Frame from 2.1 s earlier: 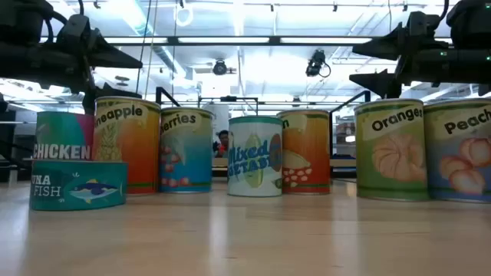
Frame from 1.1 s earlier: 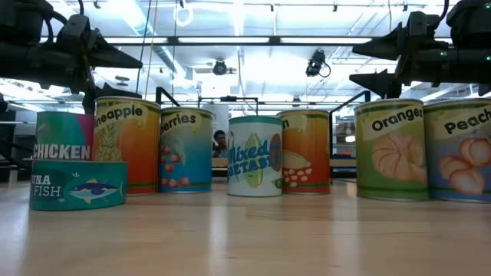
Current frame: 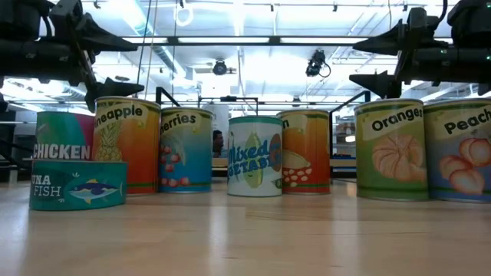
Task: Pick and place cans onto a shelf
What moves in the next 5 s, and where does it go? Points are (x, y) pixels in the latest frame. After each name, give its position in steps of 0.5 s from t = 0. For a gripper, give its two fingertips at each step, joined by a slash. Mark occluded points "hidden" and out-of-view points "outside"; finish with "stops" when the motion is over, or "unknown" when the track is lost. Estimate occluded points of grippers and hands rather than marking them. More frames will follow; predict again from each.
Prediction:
peaches can: (460, 150) (460, 150) (460, 150) (460, 150) (460, 150) (460, 150) (460, 150) (460, 150) (458, 150) (440, 140) (409, 123)
robot's left gripper: (144, 90)/(139, 52) (142, 92)/(143, 61) (144, 87)/(141, 54) (145, 80)/(137, 48) (143, 60)/(140, 31) (138, 42)/(137, 18) stops
robot's right gripper: (351, 48)/(348, 78) (358, 36)/(347, 71) (348, 10)/(334, 45) (327, 53)/(321, 75) (376, 75)/(359, 93) (443, 94)/(414, 108) outside/(465, 111) outside/(474, 152) outside/(443, 152) (478, 162)/(427, 162) (444, 133)/(407, 136)

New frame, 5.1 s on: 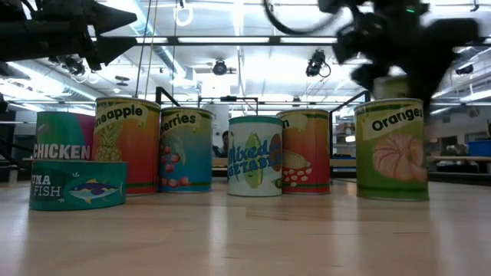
peaches can: (403, 120) (334, 111) hidden hidden hidden hidden hidden hidden hidden hidden hidden
robot's left gripper: (138, 43)/(138, 20) (141, 55)/(141, 32) stops
robot's right gripper: (414, 120)/(384, 123) (332, 119)/(320, 120) (312, 137)/(304, 137) (315, 137)/(309, 139) (317, 138)/(309, 138) (307, 122)/(301, 123) (285, 100)/(274, 104) (297, 80)/(285, 92) (364, 66)/(343, 84) (463, 104)/(420, 111) (425, 152)/(394, 153)

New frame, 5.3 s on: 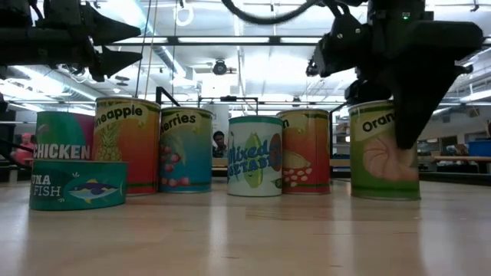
green oranges can: (384, 150) (378, 139) (367, 126) (338, 111) (323, 117) (335, 132) stops
robot's left gripper: (143, 56)/(141, 33) (143, 60)/(142, 35) (144, 62)/(142, 37) (144, 61)/(142, 37) (144, 62)/(142, 37) (144, 65)/(142, 40) stops
robot's right gripper: (401, 150)/(373, 153) (389, 150)/(366, 154) (371, 121)/(356, 131) (334, 107)/(326, 112) (326, 120)/(317, 121) (337, 132)/(328, 134) (337, 134)/(327, 133) (333, 132)/(322, 130) (308, 110)/(301, 108) (276, 84)/(278, 96) (258, 99)/(276, 113)

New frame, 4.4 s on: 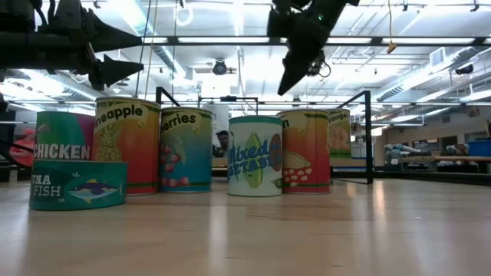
red corn can: (304, 151) (304, 151) (314, 151) (338, 150) (352, 150) (357, 150) (358, 150) (312, 120) (294, 115) (286, 122) (280, 130)
robot's right gripper: (280, 87)/(279, 95) (260, 96)/(274, 109) (264, 121)/(284, 131) (292, 128)/(308, 136) (323, 118)/(329, 132) (342, 123)/(347, 133) (347, 139)/(348, 146) (305, 105)/(300, 111) (292, 109)/(286, 111) (288, 115)/(284, 118) (276, 123)/(271, 125)

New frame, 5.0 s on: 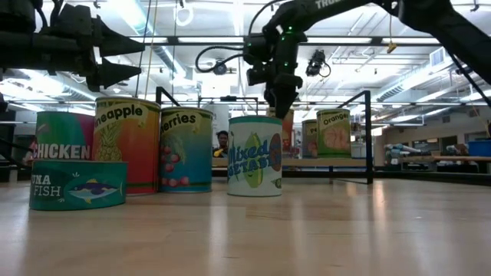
red corn can: (280, 130) (283, 134) (285, 137) stops
robot's left gripper: (142, 71)/(145, 49) (142, 71)/(145, 49) (142, 71)/(145, 49) (142, 72)/(145, 51) (142, 73)/(146, 52) (142, 73)/(146, 52) (144, 70)/(144, 49) (146, 77)/(134, 46) (143, 79)/(127, 45) stops
robot's right gripper: (276, 123)/(271, 125) (279, 127)/(274, 129) (283, 133)/(277, 134) (284, 130)/(278, 130) (273, 116)/(268, 116) (239, 96)/(234, 101) (214, 79)/(215, 92) (204, 75)/(210, 93) (227, 110)/(235, 121) (218, 108)/(236, 121) (226, 140)/(247, 141)

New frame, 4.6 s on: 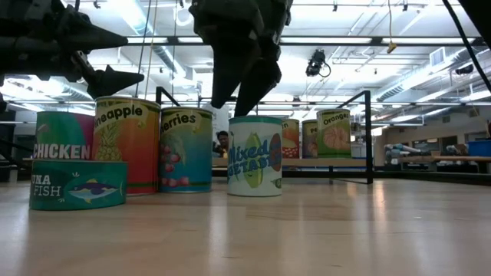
white mixed vegetables can: (255, 156) (261, 147) (267, 138) (274, 132) (282, 134) (291, 135) stops
robot's left gripper: (143, 79)/(128, 45) (143, 78)/(128, 44) (143, 78)/(128, 44) (144, 76)/(130, 42) (143, 83)/(130, 49) (143, 83)/(130, 49) (145, 68)/(129, 38) (145, 65)/(132, 35) stops
robot's right gripper: (216, 107)/(238, 120) (227, 140)/(248, 141) (242, 147)/(257, 149) (262, 108)/(263, 111) (274, 116)/(271, 117) (287, 130)/(284, 130) (288, 132)/(285, 130) (284, 129)/(283, 127) (274, 123)/(275, 121) (249, 104)/(250, 105) (233, 93)/(235, 97)

